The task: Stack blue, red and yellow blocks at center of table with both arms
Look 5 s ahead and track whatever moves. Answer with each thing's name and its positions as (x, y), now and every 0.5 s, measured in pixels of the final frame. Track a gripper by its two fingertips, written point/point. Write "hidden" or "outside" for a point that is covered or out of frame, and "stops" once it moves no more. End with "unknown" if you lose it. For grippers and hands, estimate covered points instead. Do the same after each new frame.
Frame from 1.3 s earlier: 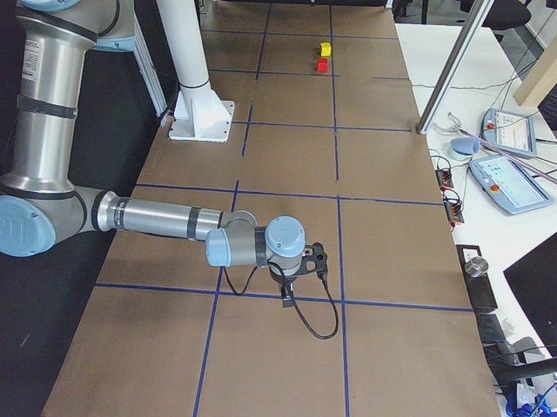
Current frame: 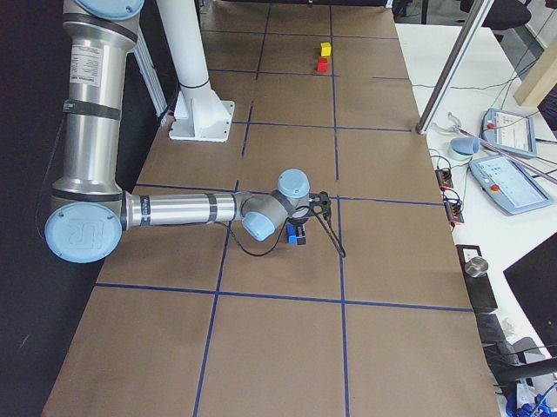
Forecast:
blue block: (293, 234) (293, 234) (293, 234) (295, 218) (300, 172) (302, 139) (300, 131) (298, 123) stops
robot's right gripper: (297, 217)/(301, 240) (295, 216)/(299, 238) (295, 221)/(299, 242) (295, 220)/(298, 233) (305, 170)/(306, 182) (306, 123)/(305, 133) (305, 109)/(304, 118) (300, 114)/(299, 122) (299, 116)/(298, 124) (299, 115)/(298, 125) (299, 109)/(298, 123)

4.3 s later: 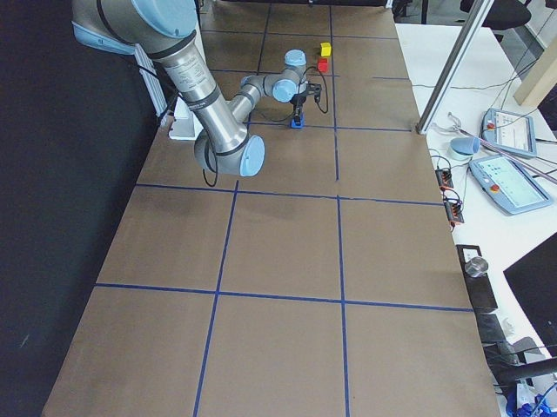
robot's left gripper: outside/(310, 2) outside/(310, 2) (315, 5)/(312, 11) (316, 29)/(313, 36) (319, 45)/(316, 53) (319, 54)/(319, 62) (319, 57)/(318, 66) (321, 59)/(320, 65) (325, 61)/(325, 66) (306, 78)/(305, 84) (295, 94)/(295, 101)
robot's right gripper: (299, 116)/(298, 125) (299, 112)/(298, 126) (304, 100)/(302, 116) (313, 114)/(313, 132) (312, 132)/(313, 151) (311, 134)/(312, 153) (311, 133)/(312, 152) (312, 132)/(313, 151) (311, 132)/(312, 151) (311, 138)/(312, 157) (311, 146)/(313, 165)

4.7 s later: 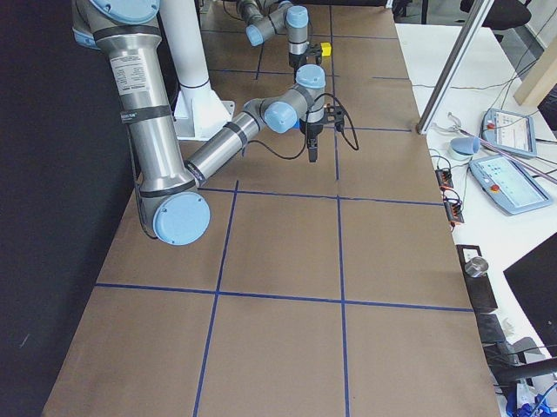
robot's left gripper: (299, 84)/(299, 91) (295, 97)/(295, 104) (296, 101)/(296, 109) (297, 105)/(296, 113) (297, 106)/(296, 113) (297, 106)/(296, 113) (296, 106)/(295, 114) (294, 107)/(293, 115) (294, 103)/(292, 116) (301, 96)/(299, 108) (318, 75)/(317, 86)

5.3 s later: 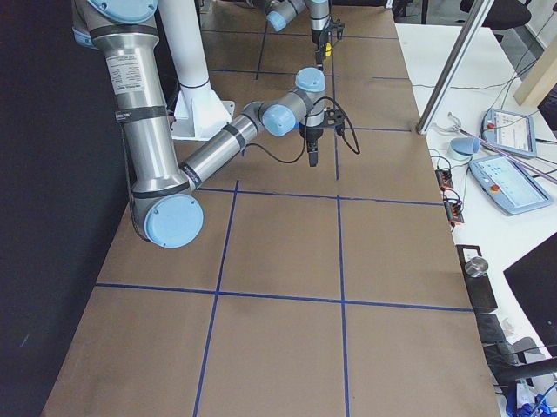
yellow block: (326, 49) (326, 49) (326, 49) (326, 49) (326, 49) (326, 49) (326, 50) (327, 57) (328, 67) hidden hidden
robot's left gripper: (323, 57)/(321, 68) (321, 35)/(320, 44) (320, 29)/(323, 38) (321, 34)/(324, 43) (321, 36)/(324, 45) (322, 38)/(325, 47) (323, 40)/(326, 48) (333, 46)/(336, 51) (327, 62)/(329, 68) (306, 83)/(307, 90) (305, 90)/(305, 98)
robot's right gripper: (311, 146)/(313, 165) (311, 146)/(313, 165) (312, 151)/(313, 170) stops

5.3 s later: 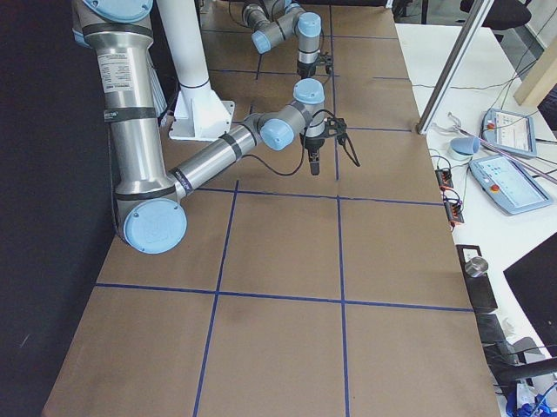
robot's left gripper: (304, 92)/(304, 100) (301, 94)/(302, 101) (300, 94)/(300, 102) (300, 92)/(300, 103) (299, 89)/(300, 102) (302, 68)/(302, 78) (308, 38)/(304, 49) (315, 8)/(309, 16) outside outside outside
robot's right gripper: (314, 153)/(315, 174) (314, 153)/(315, 174) (314, 153)/(315, 174) (313, 152)/(315, 173) (313, 151)/(314, 172) (317, 152)/(318, 173) (320, 180)/(323, 205) (301, 225)/(305, 252) (280, 243)/(281, 273) stops

